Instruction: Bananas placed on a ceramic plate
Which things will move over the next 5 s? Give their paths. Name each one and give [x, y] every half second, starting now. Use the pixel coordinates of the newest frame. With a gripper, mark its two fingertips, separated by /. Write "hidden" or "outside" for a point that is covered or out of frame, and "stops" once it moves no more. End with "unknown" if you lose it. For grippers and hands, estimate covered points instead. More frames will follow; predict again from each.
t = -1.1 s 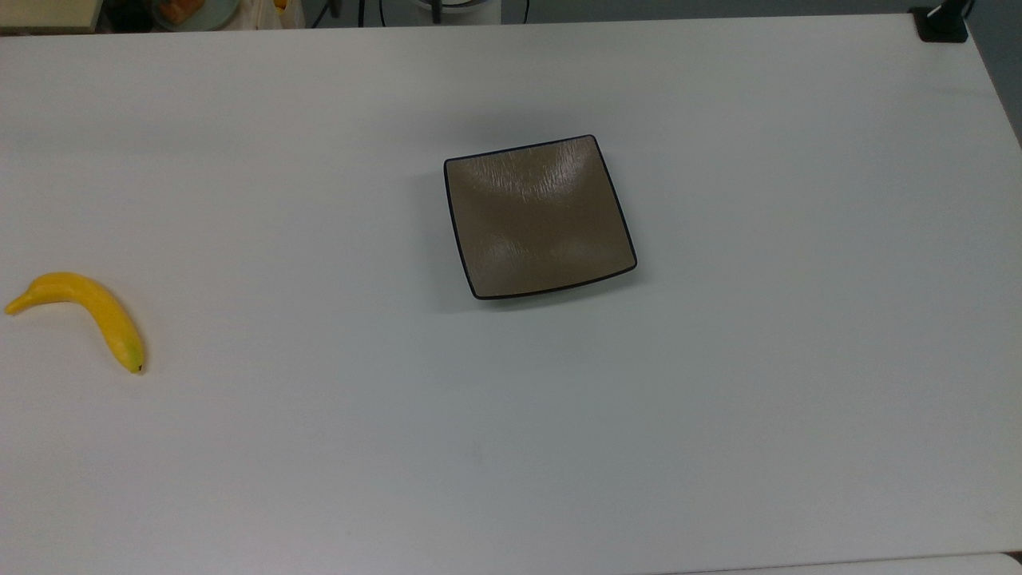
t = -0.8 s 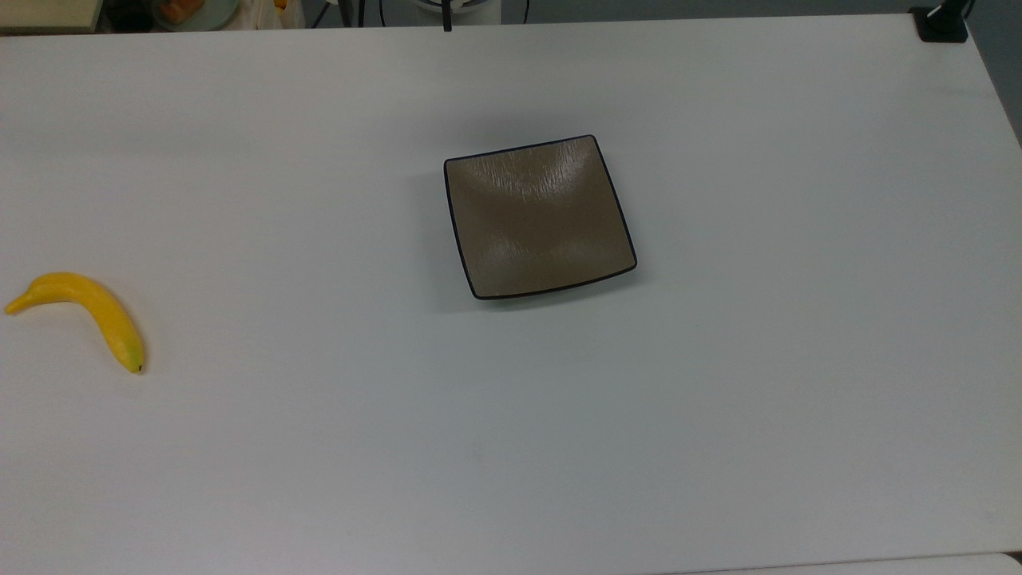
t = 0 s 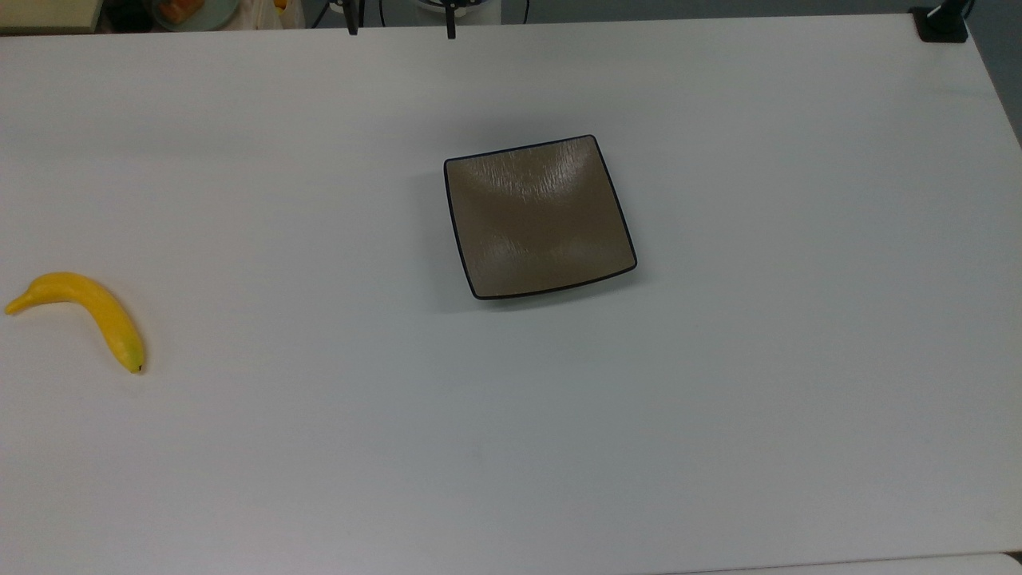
yellow banana: [88, 310] [88, 310] [88, 310] [88, 310] [88, 310] [88, 310] [88, 310] [88, 310] [82, 308] [70, 306] [73, 249]
gripper: [357, 29]/[446, 33] [292, 41]/[376, 59] [195, 95]/[235, 149] [145, 157]/[122, 221] [104, 202]/[55, 256] [100, 241]/[49, 291] [114, 266]/[68, 313] [109, 279]/[72, 316] [99, 289]/[80, 309] [87, 291]/[71, 308] [64, 236]/[50, 255]

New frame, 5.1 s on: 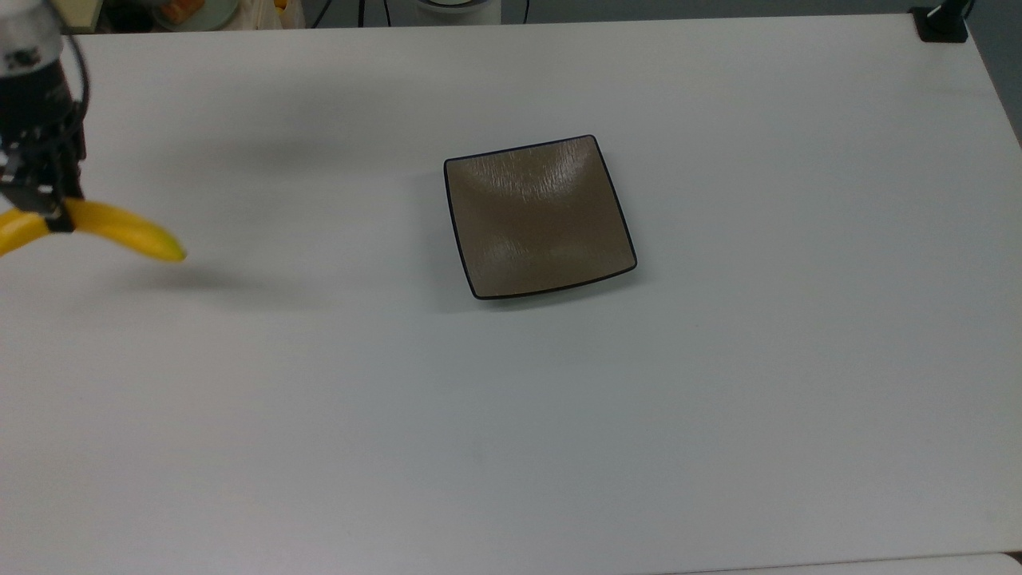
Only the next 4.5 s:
yellow banana: [75, 230] [261, 151] [440, 112] [518, 120] [518, 165] [518, 197] [519, 215] [518, 214] [528, 223] [529, 223]
gripper: [74, 212]/[63, 232] [239, 132]/[252, 150] [414, 110]/[441, 117] [490, 119]/[517, 121] [493, 167]/[518, 170] [491, 200]/[514, 203] [496, 218]/[520, 222] [479, 206]/[540, 216] [461, 108]/[540, 111] outside

